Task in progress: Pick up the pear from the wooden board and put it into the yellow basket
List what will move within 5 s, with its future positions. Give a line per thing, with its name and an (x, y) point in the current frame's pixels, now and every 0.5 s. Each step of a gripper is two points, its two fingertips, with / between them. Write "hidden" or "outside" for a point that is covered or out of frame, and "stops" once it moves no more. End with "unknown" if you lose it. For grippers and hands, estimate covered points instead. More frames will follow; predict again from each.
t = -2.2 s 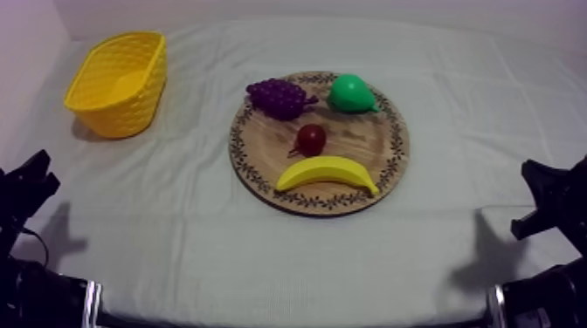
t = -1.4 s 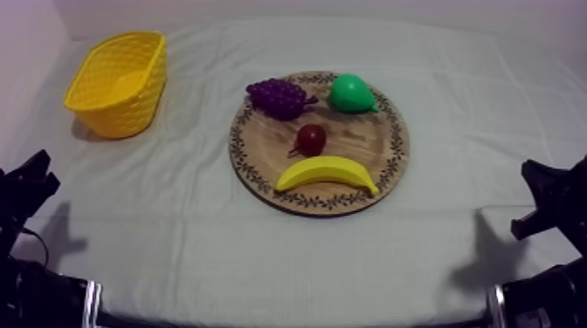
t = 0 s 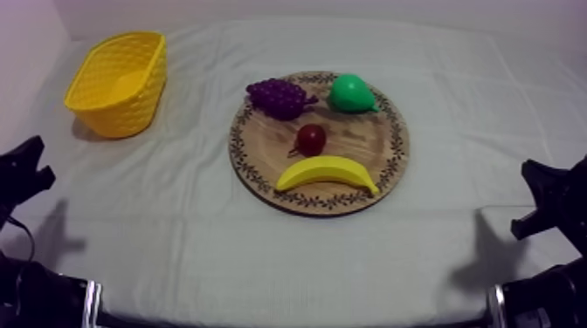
robot's left gripper: (33, 142)/(33, 142) (24, 60)/(24, 60) outside outside outside outside (324, 13)/(356, 64) (334, 25)/(366, 78) (344, 44)/(371, 93) (338, 73)/(361, 117) (339, 85)/(353, 117)

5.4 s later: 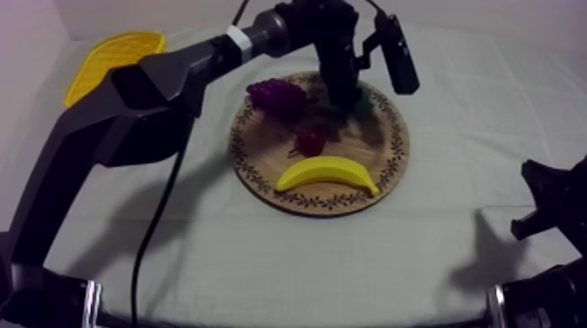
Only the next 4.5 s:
green pear: (349, 93) (299, 27) (210, 1) (133, 27) (121, 77) (130, 88) (134, 99) stops
robot's left gripper: (333, 81)/(348, 110) (298, 16)/(323, 44) outside (107, 24)/(138, 33) (83, 44)/(121, 51) (51, 21)/(87, 21) (18, 47)/(22, 46) (29, 124)/(29, 124) (47, 159)/(48, 159) (51, 158)/(51, 158)

